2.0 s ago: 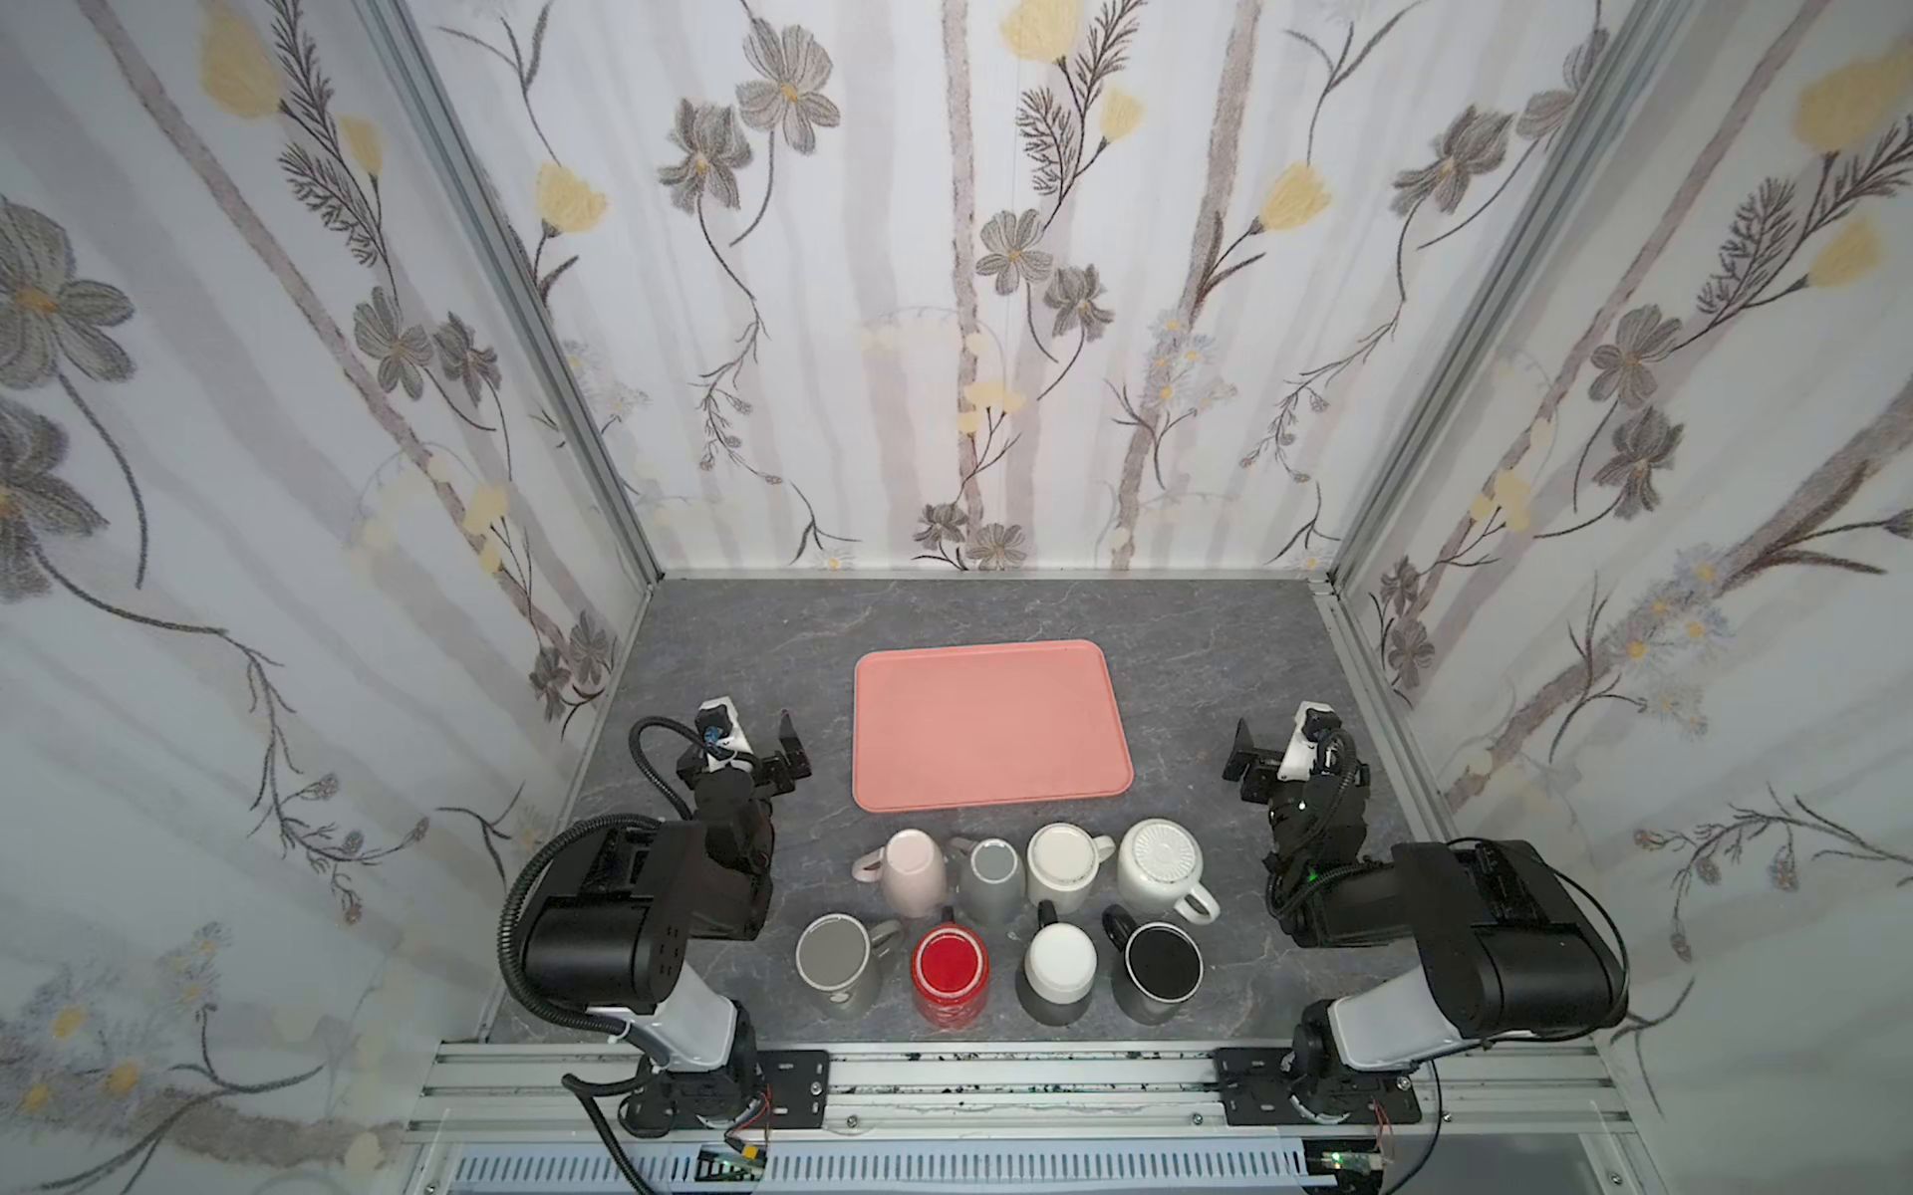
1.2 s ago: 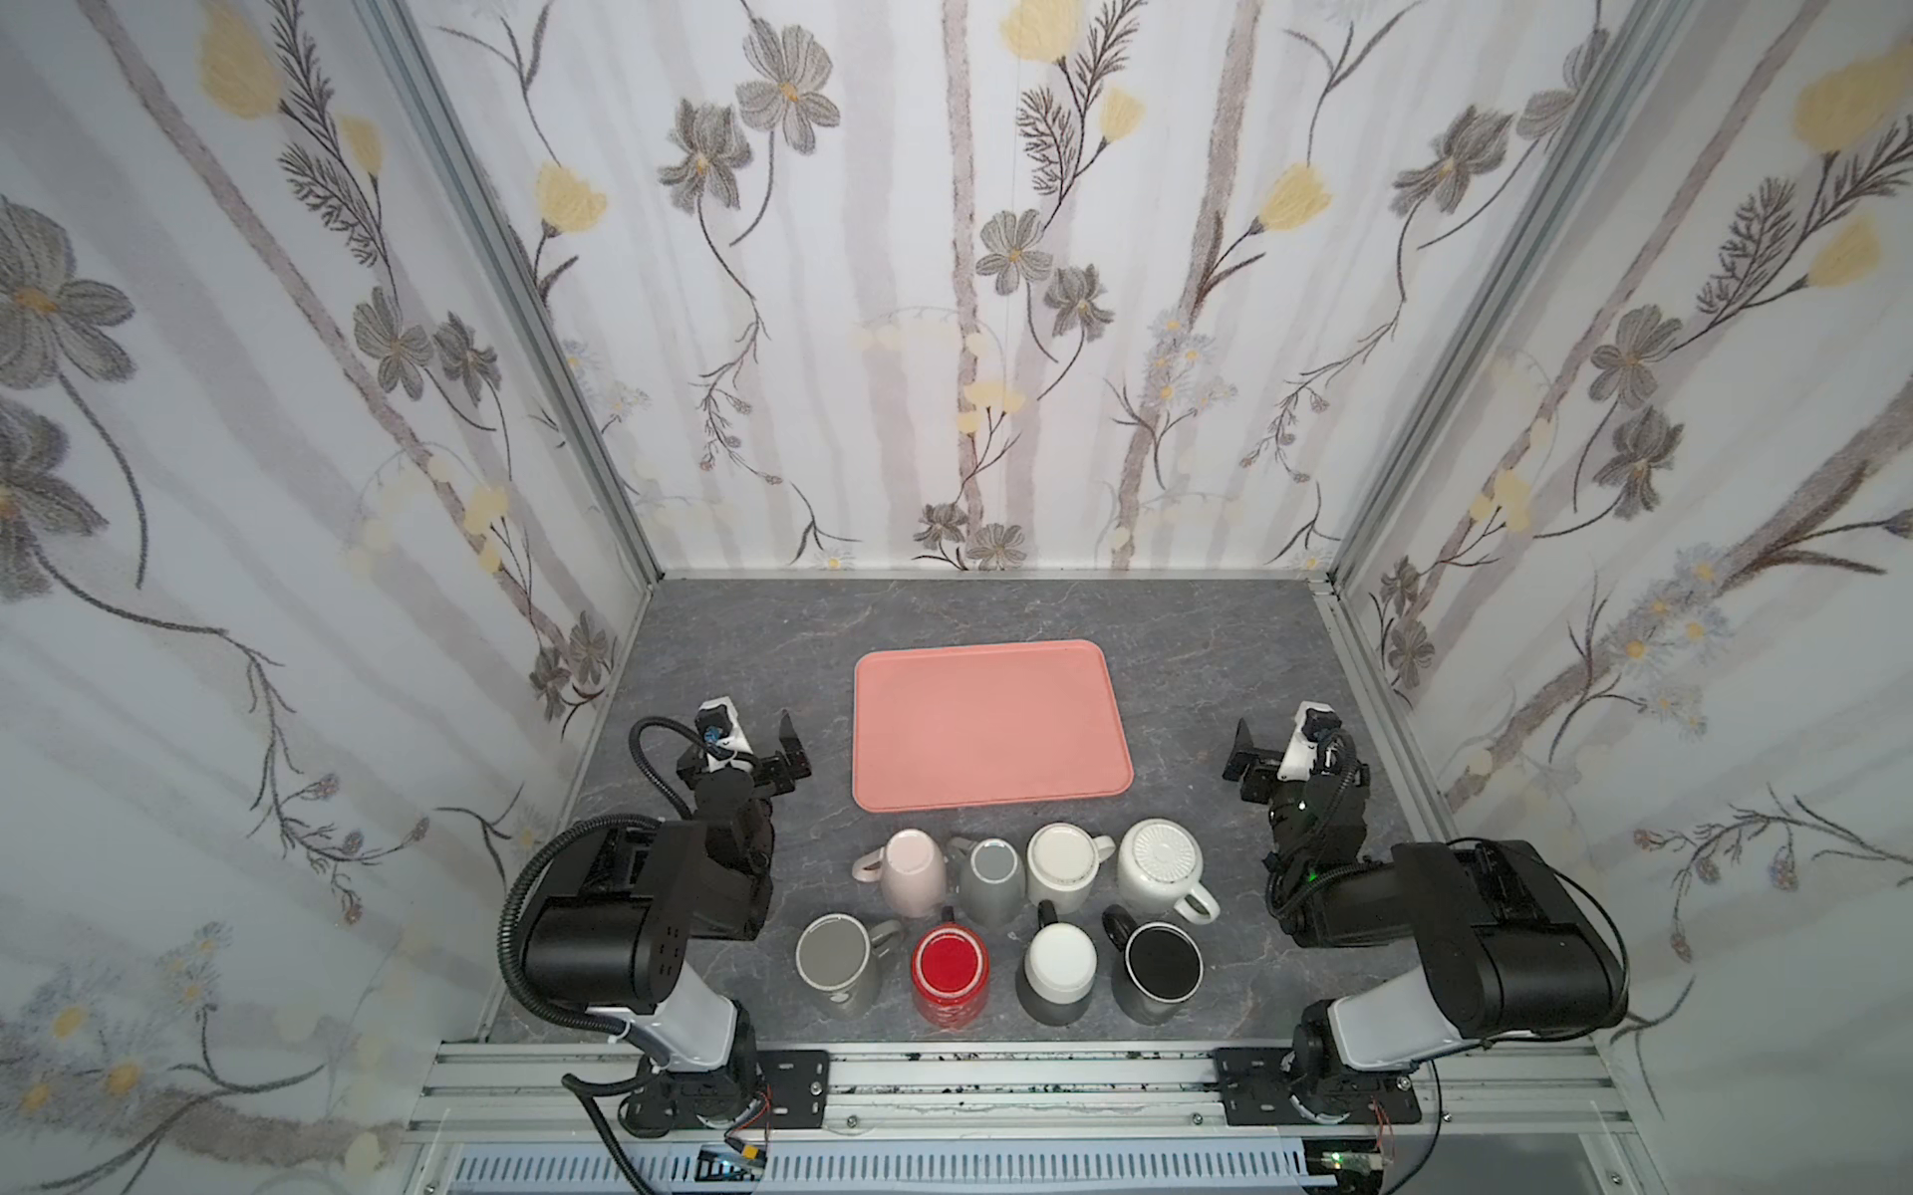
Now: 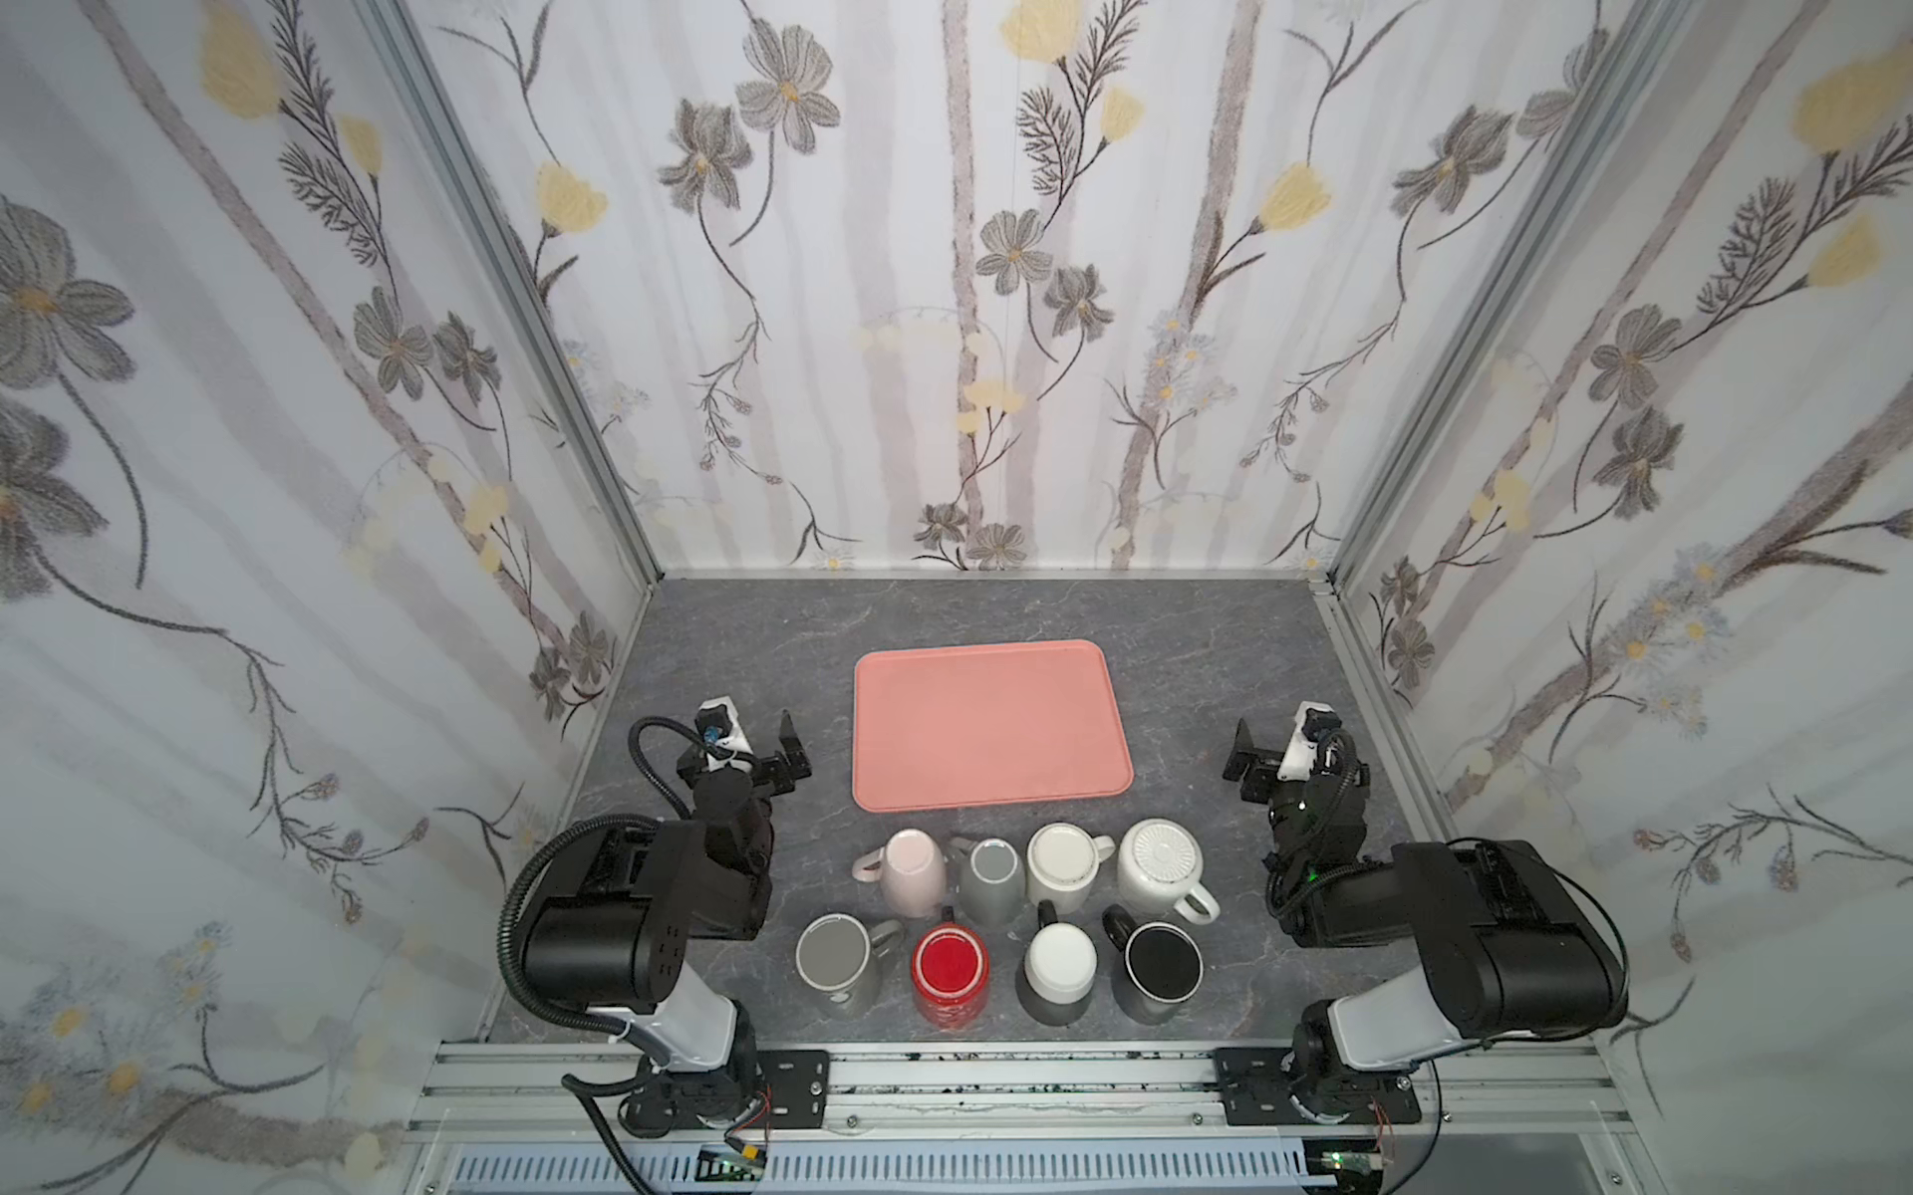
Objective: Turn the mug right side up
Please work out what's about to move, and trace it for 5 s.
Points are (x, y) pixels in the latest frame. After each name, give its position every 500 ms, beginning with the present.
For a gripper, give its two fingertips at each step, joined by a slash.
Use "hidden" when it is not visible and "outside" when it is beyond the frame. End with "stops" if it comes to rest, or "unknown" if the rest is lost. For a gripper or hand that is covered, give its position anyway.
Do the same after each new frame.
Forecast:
left gripper: (711, 717)/(786, 711) (702, 701)/(778, 693) (683, 683)/(733, 690) (720, 685)/(731, 718) (833, 673)/(847, 714) (855, 691)/(861, 733) (858, 696)/(864, 738) (861, 697)/(868, 738) (877, 701)/(879, 743) (904, 712)/(897, 760) (909, 717)/(900, 765)
right gripper: (1240, 720)/(1312, 723) (1254, 704)/(1324, 707) (1267, 694)/(1322, 685) (1227, 705)/(1254, 680) (1119, 697)/(1124, 675) (1102, 719)/(1105, 702) (1102, 715)/(1105, 700) (1123, 706)/(1126, 688) (1134, 718)/(1136, 688) (1146, 794)/(1141, 764) (1149, 865)/(1146, 835)

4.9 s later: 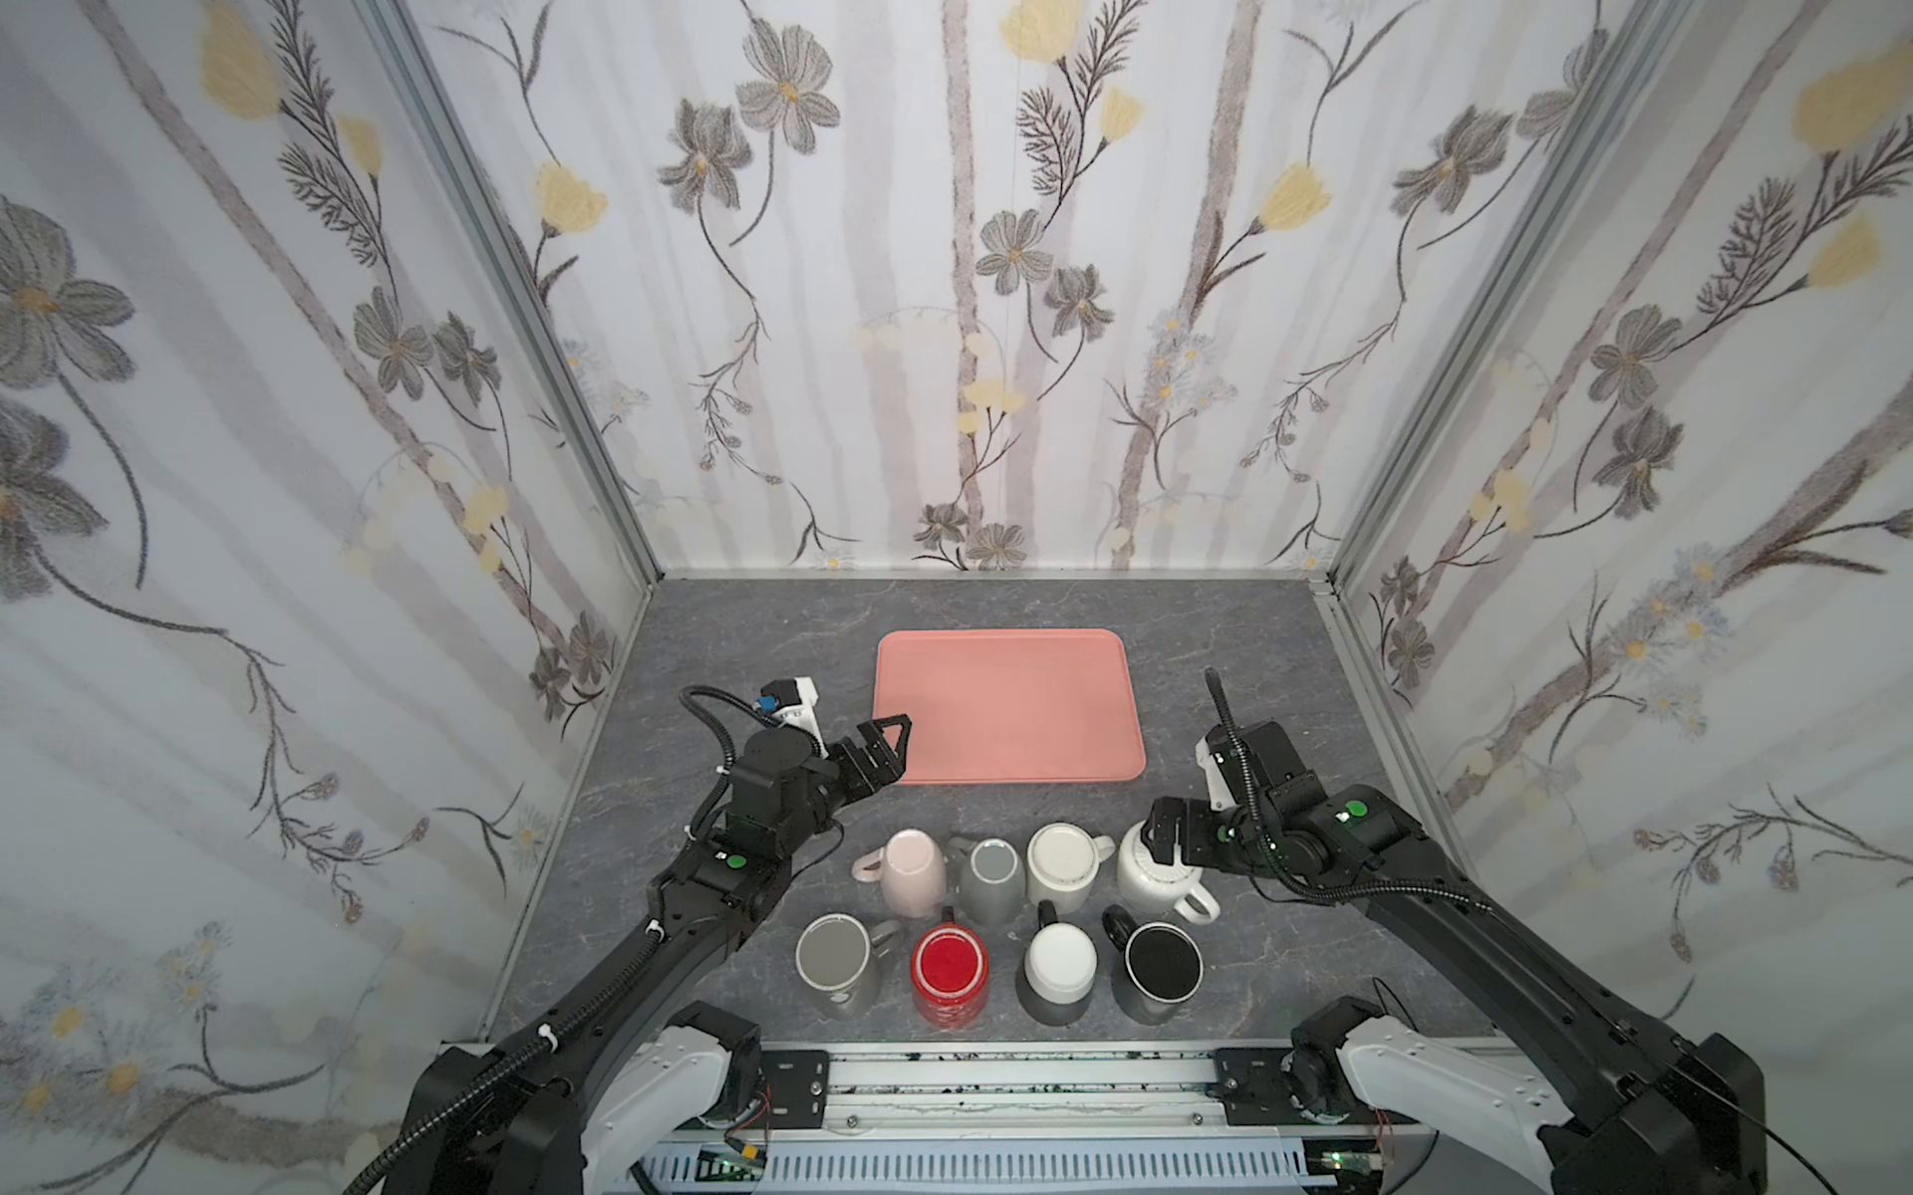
large white mug: (1160, 869) (1157, 867) (1142, 854) (1142, 851) (1141, 850) (1139, 846) (1146, 839) (1156, 826) (1119, 702) (992, 615) (952, 615)
left gripper: (909, 717)/(900, 765) (908, 718)/(900, 765) (906, 723)/(900, 768) (906, 726)/(900, 771) (906, 726)/(900, 771) (906, 726)/(900, 771) (906, 721)/(900, 768) (908, 720)/(900, 768) (919, 689)/(906, 743) (937, 679)/(911, 733) (935, 672)/(918, 704)
right gripper: (1154, 854)/(1151, 825) (1136, 882)/(1132, 850) (1121, 859)/(1115, 828) (1128, 874)/(1119, 842) (1138, 883)/(1129, 852) (1153, 890)/(1144, 863) (1156, 888)/(1147, 866) (1165, 879)/(1156, 858) (1131, 765)/(1128, 745) (1015, 681)/(1009, 666) (979, 681)/(975, 666)

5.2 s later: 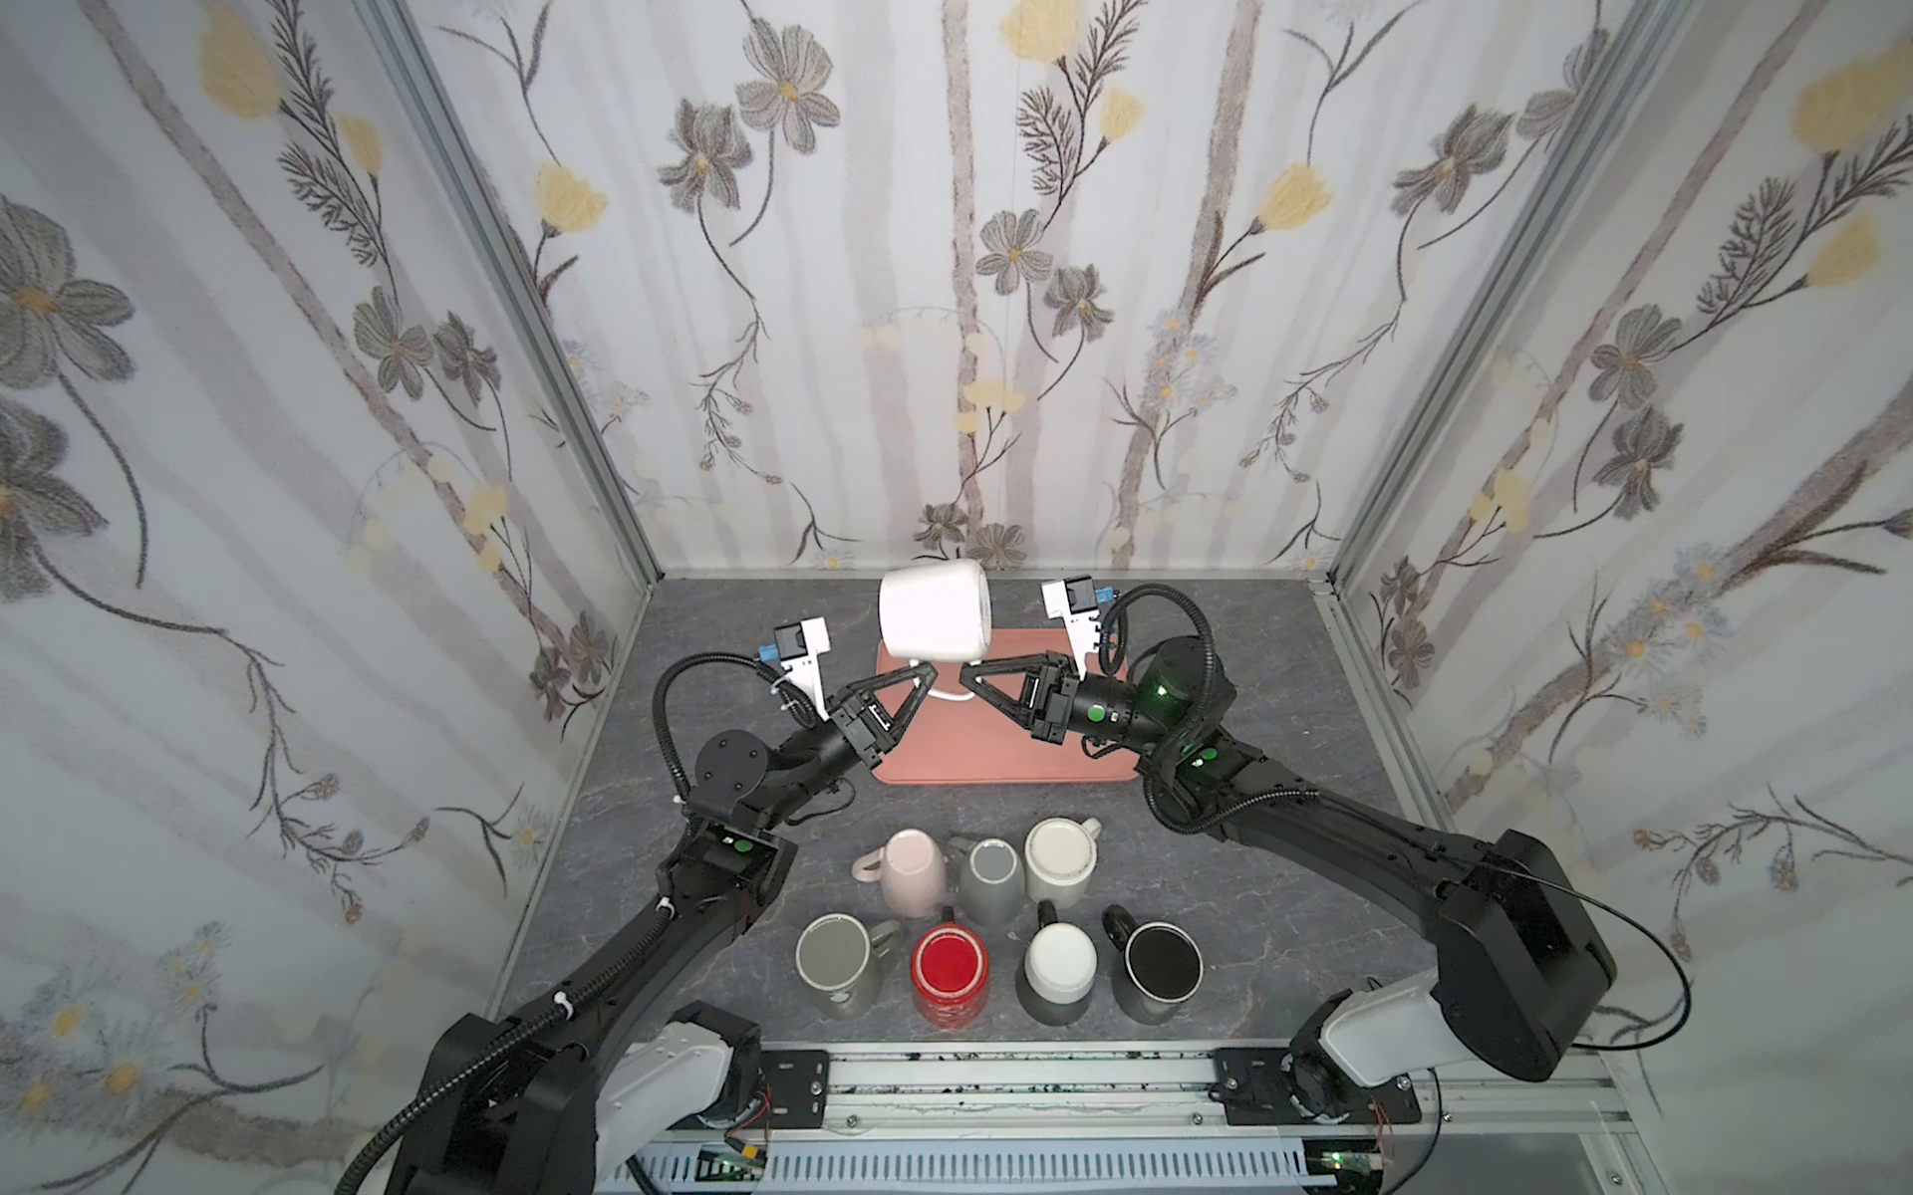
large white mug: (936, 618) (930, 589) (924, 603) (918, 618) (912, 633) stops
left gripper: (933, 669)/(921, 690) (921, 633)/(915, 648) (918, 647)/(918, 658) (915, 661)/(921, 668) (912, 675)/(924, 678) (894, 684)/(921, 690) (894, 682)/(922, 682) (893, 683)/(923, 677) (891, 693)/(921, 687) stops
right gripper: (965, 684)/(962, 669) (1046, 714)/(1013, 666) (1086, 732)/(1056, 683) (1126, 750)/(1099, 700) (1166, 768)/(1142, 717) (1163, 768)/(1136, 717) (1144, 828)/(1119, 785) (1124, 878)/(1100, 841) (1096, 888)/(1070, 851) (1069, 899)/(1039, 861) (1069, 890)/(1041, 850)

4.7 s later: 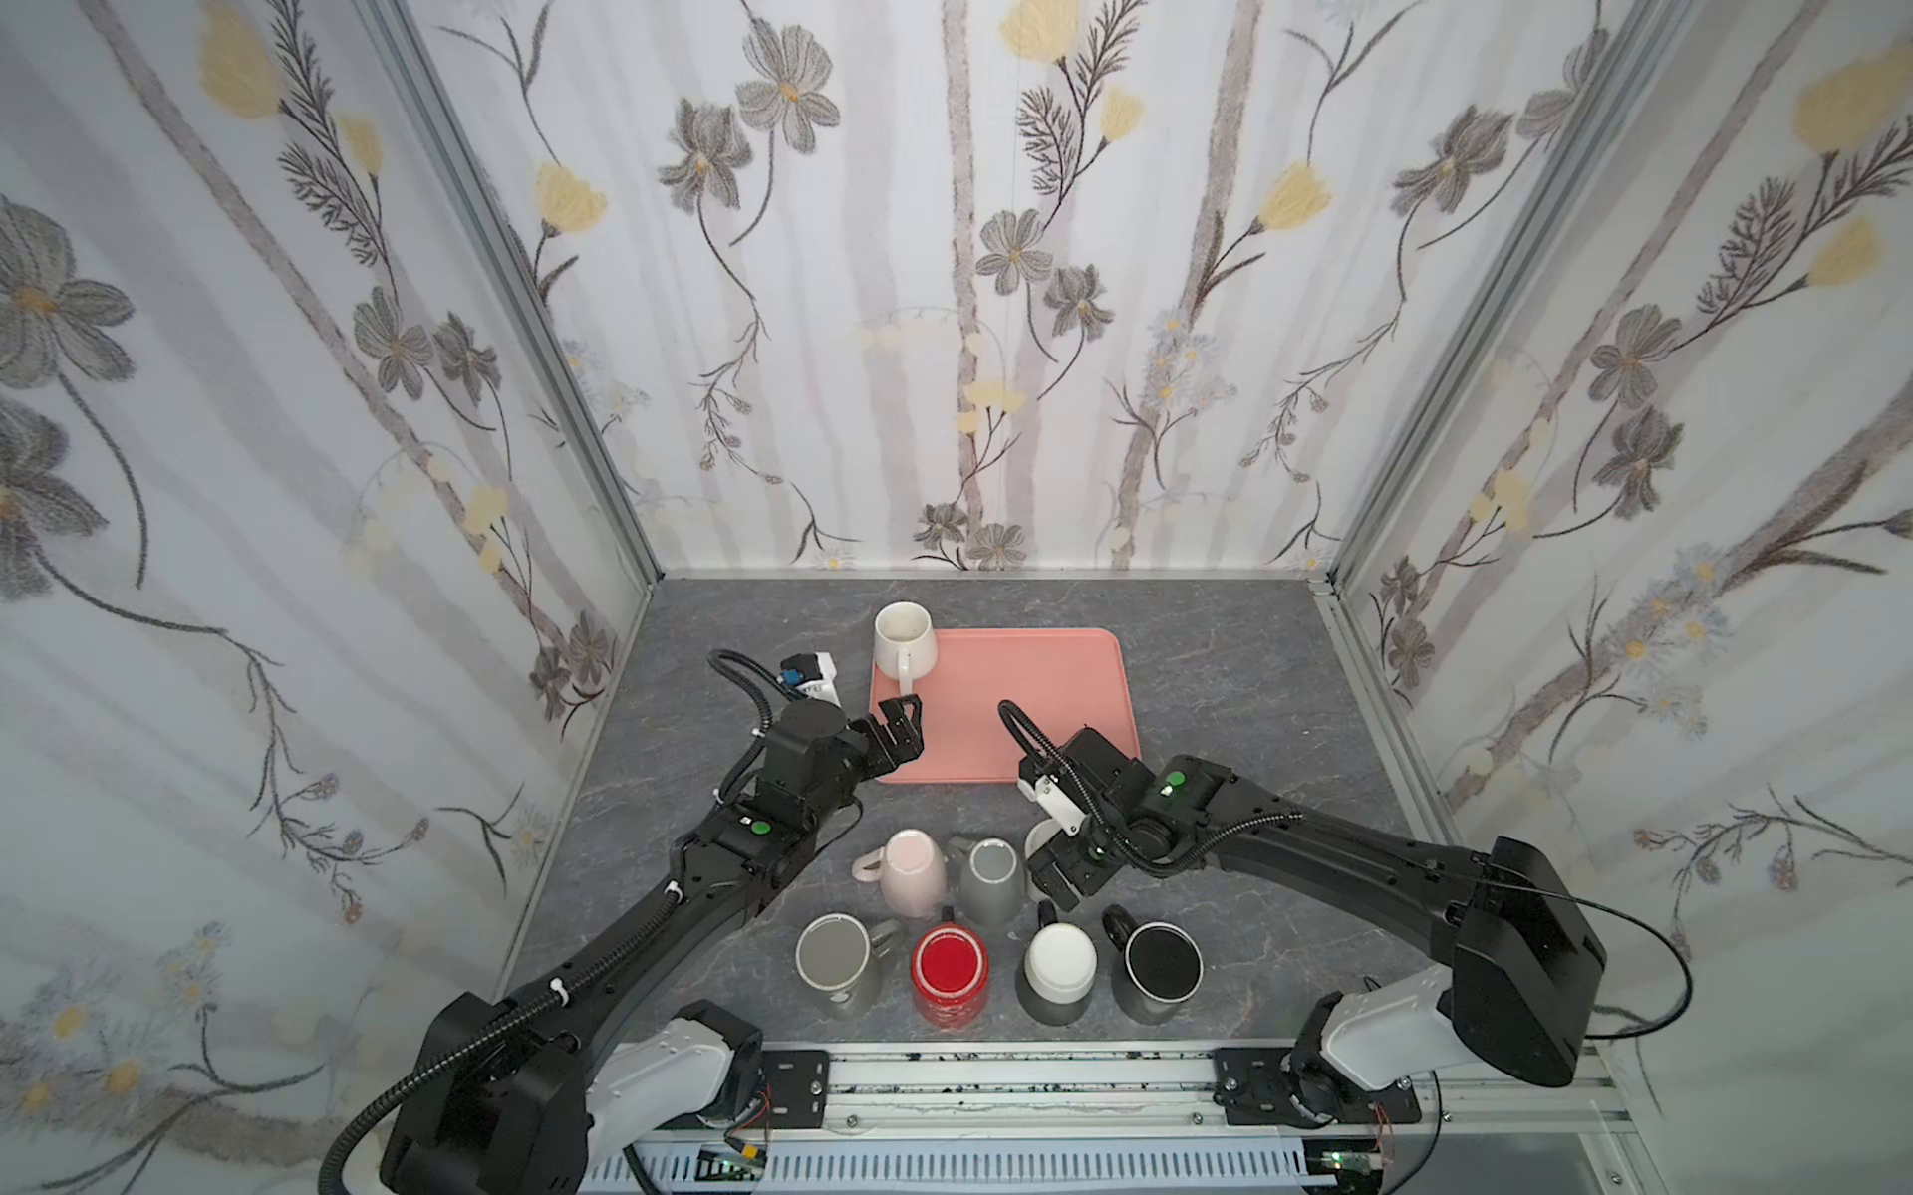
cream mug with red interior: (1061, 860) (1084, 844) (1099, 834) (1103, 835) (1098, 842) (1091, 851) (1089, 851) (1082, 847) (1076, 842) stops
right gripper: (1061, 902)/(1031, 863) (1074, 882)/(1048, 841) (1108, 842)/(1089, 802) (1150, 810)/(1141, 777) (1151, 840)/(1144, 807) (1140, 848)/(1128, 812) (1115, 882)/(1095, 846) (1092, 892)/(1070, 857) (1100, 889)/(1081, 856) stops

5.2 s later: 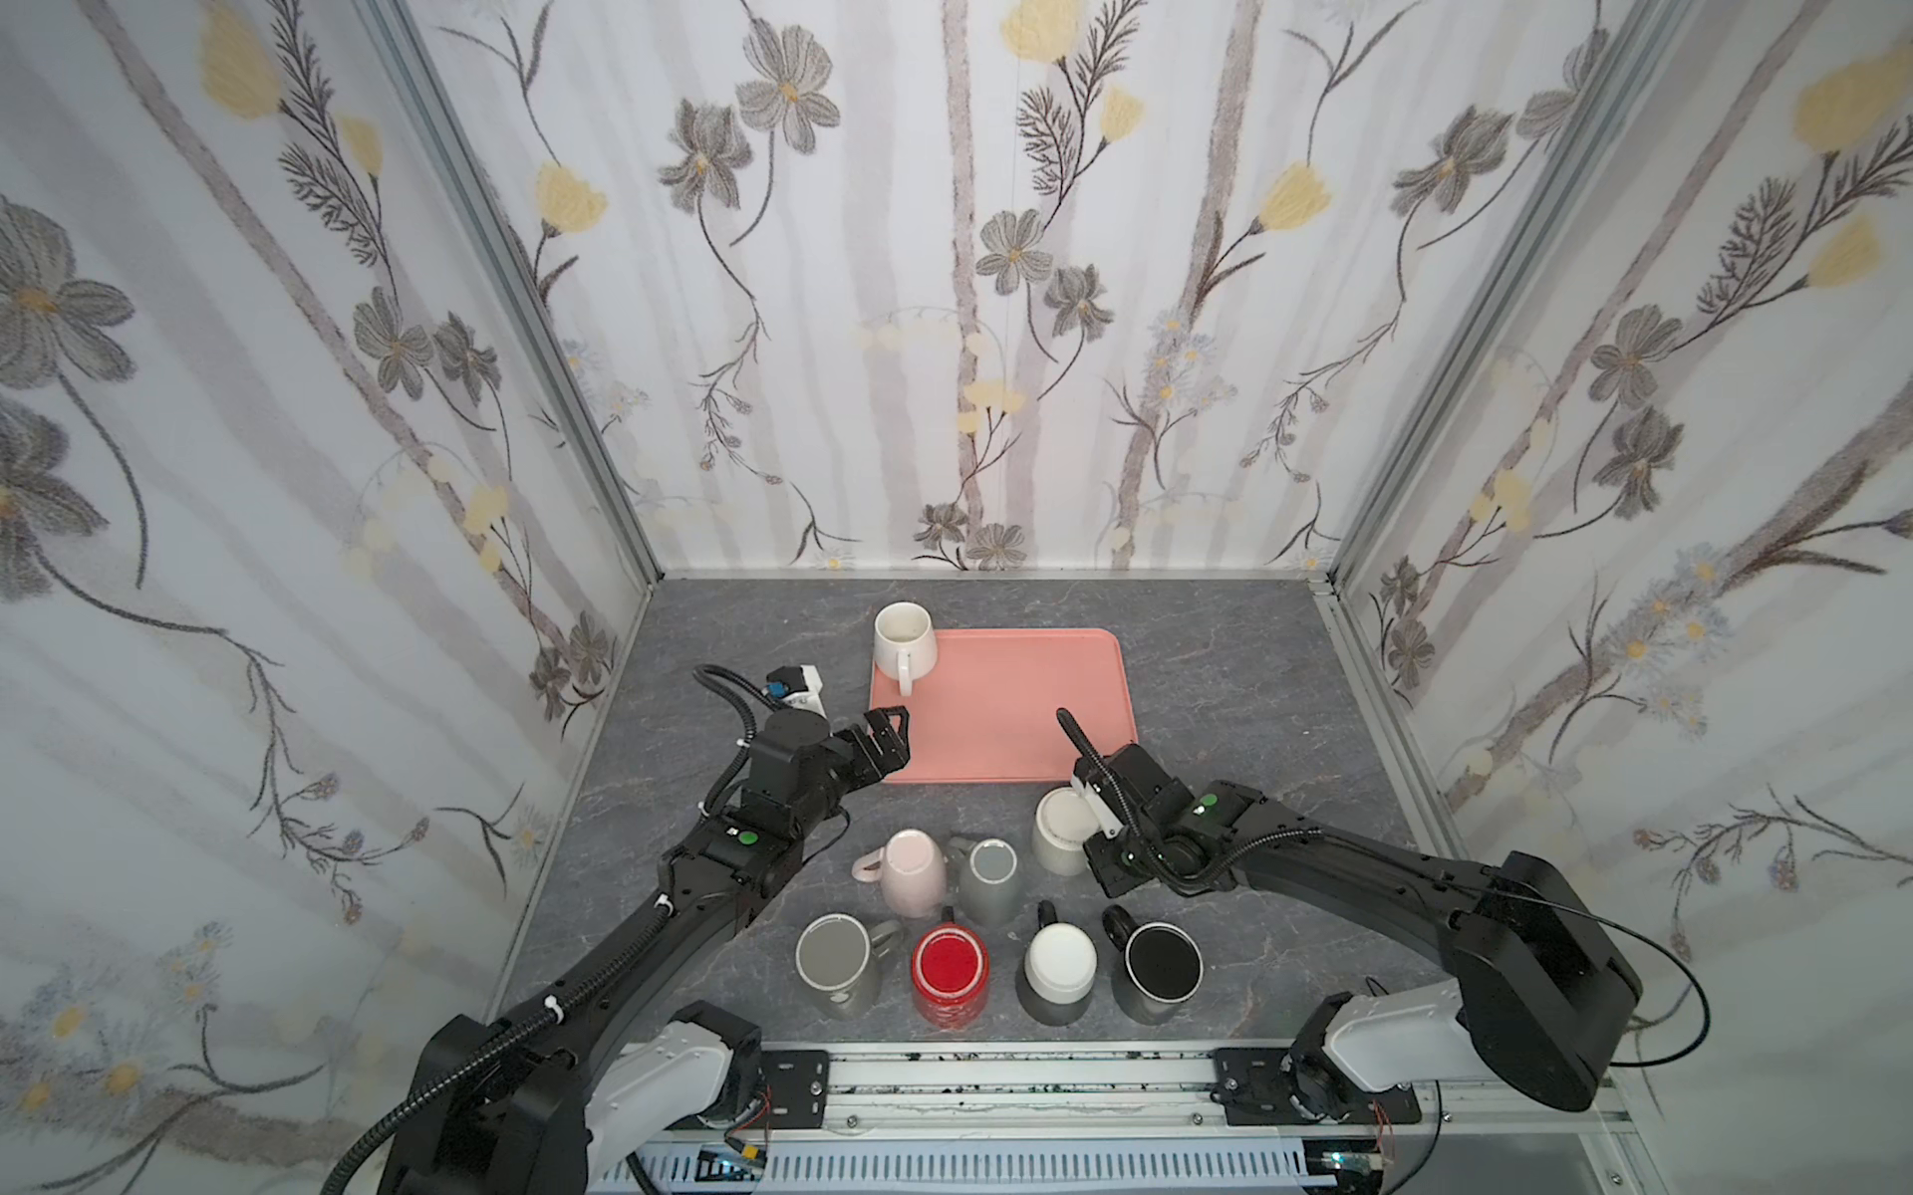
cream mug with red interior: (1070, 834) (1088, 807) (1024, 693) (972, 624) (946, 624) (950, 625) (980, 627) (974, 636) hidden hidden hidden
left gripper: (876, 711)/(906, 708) (882, 711)/(915, 705) (915, 694)/(915, 724) (938, 681)/(918, 727) (942, 674)/(926, 706) (949, 671)/(944, 687) (968, 667)/(979, 672) (965, 673)/(980, 676) (964, 666)/(980, 669) (958, 666)/(979, 670) (949, 670)/(982, 674)
right gripper: (1103, 881)/(1091, 860) (1112, 860)/(1103, 842) (1043, 754)/(1036, 738) (991, 691)/(985, 676) (969, 693)/(962, 678) (1001, 711)/(991, 685) (1106, 756)/(1084, 702) (1149, 769)/(1128, 710) (1169, 771)/(1148, 715) (1171, 773)/(1150, 716) (1165, 785)/(1143, 730)

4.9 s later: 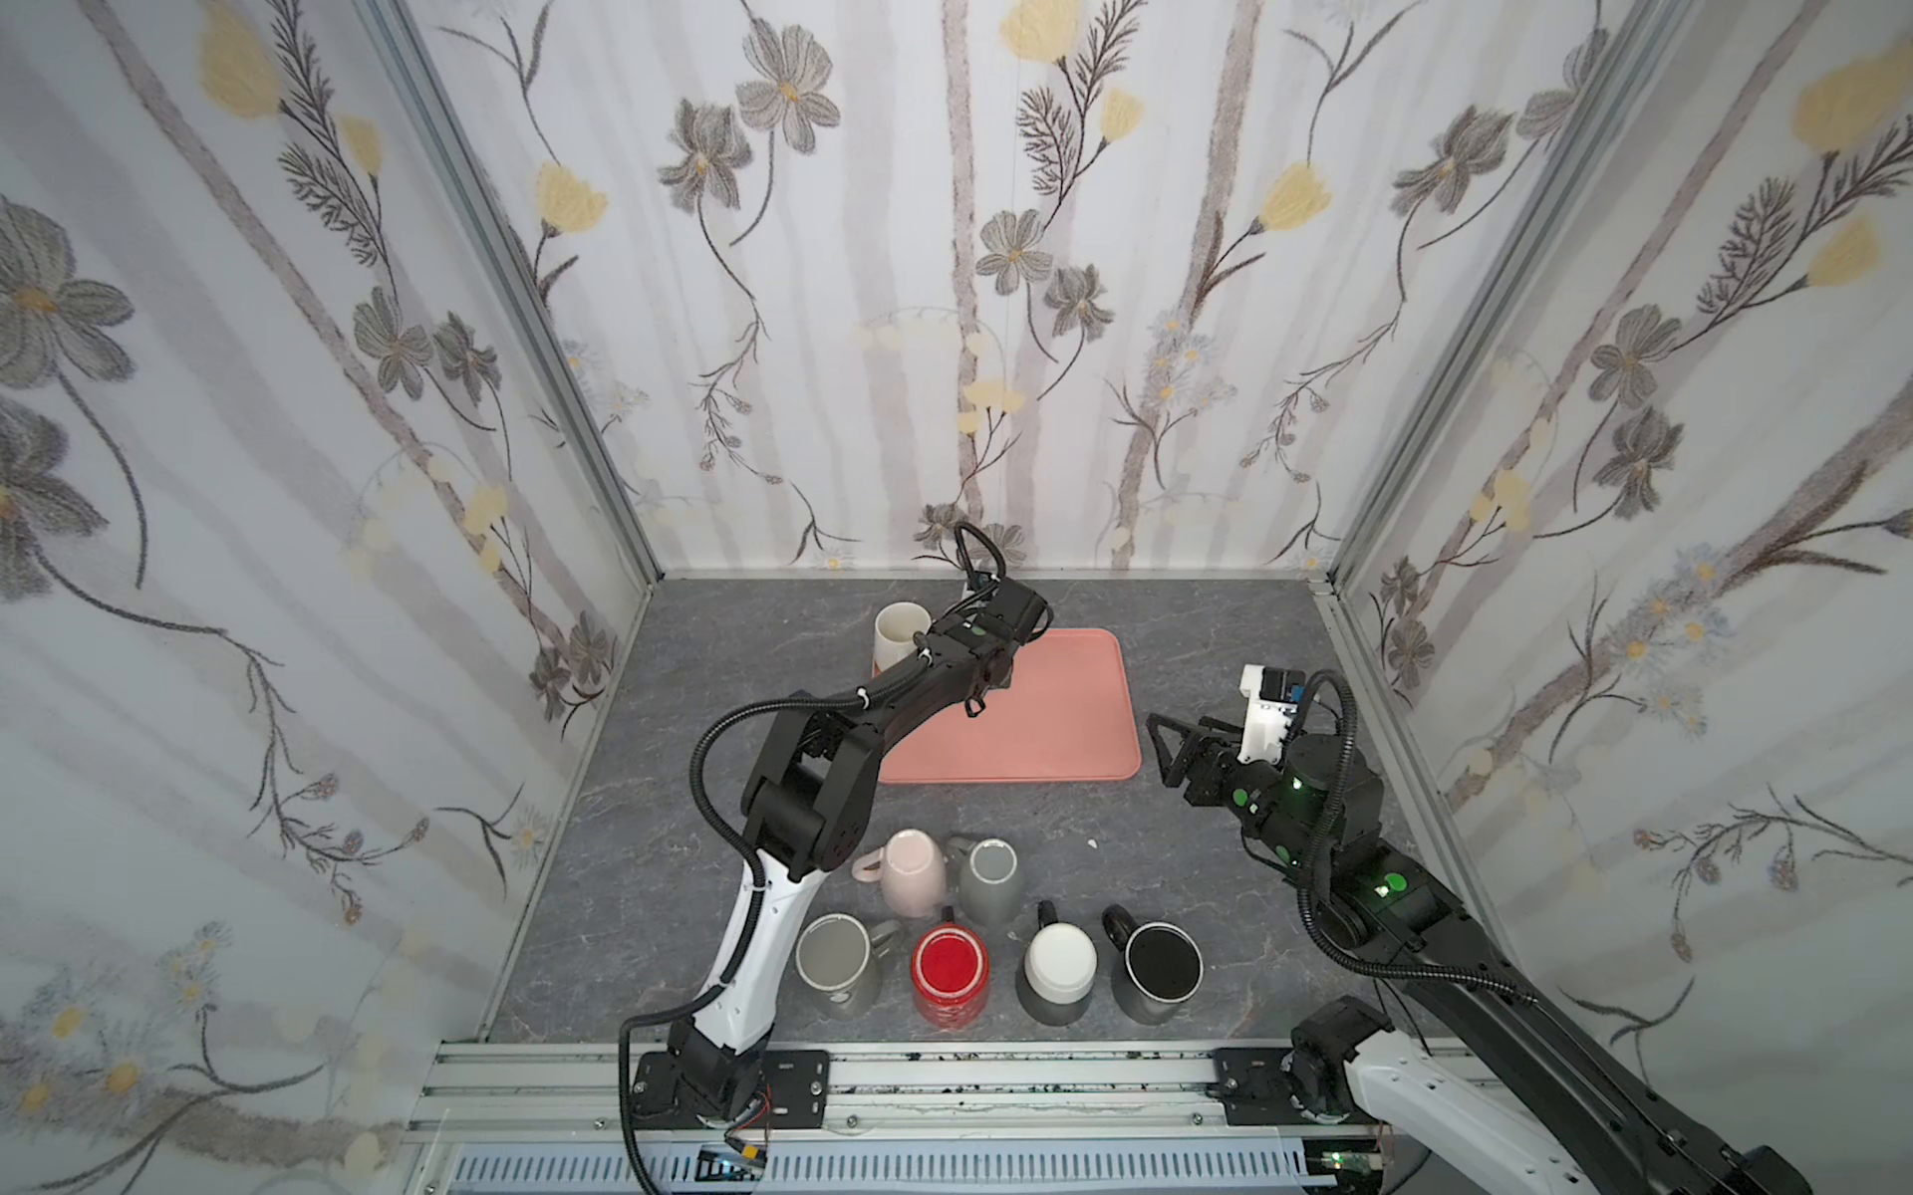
black mug: (1154, 965) (1154, 965) (1154, 965) (1154, 965) (1151, 959) (1144, 918) (1140, 864) (1137, 836) stops
left gripper: (953, 666)/(986, 672) (929, 683)/(964, 680) (910, 708)/(943, 699) (897, 717)/(929, 710) (892, 717)/(925, 709) (901, 716)/(936, 710) (949, 733)/(975, 742) (1042, 782)/(1037, 826) (1081, 811)/(1070, 860) (1103, 834)/(1094, 878) (1106, 845)/(1097, 866)
right gripper: (1169, 771)/(1148, 714) (1148, 844)/(1124, 796) (1146, 892)/(1122, 853) (1157, 974)/(1141, 938) (1153, 1027)/(1148, 987) (1163, 964)/(1165, 931) (1175, 899)/(1178, 867) (1185, 862)/(1178, 824) (1199, 848)/(1187, 802) (1211, 842)/(1196, 789) (1211, 842)/(1196, 789)

